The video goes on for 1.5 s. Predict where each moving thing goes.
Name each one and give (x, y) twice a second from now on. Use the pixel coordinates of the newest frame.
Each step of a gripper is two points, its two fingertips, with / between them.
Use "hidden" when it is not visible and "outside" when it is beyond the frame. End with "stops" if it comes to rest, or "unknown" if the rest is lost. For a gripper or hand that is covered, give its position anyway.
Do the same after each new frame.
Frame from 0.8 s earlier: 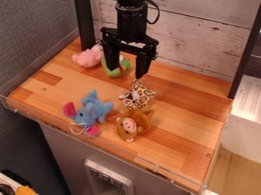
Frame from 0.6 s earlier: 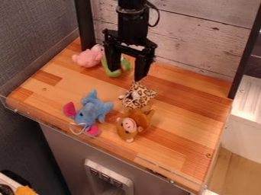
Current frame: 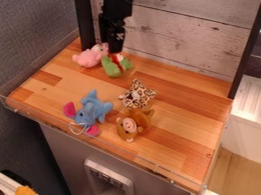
black robot gripper: (106, 43)/(115, 53) (101, 38)/(99, 46) (99, 46)/(98, 56) (97, 55)/(97, 65)

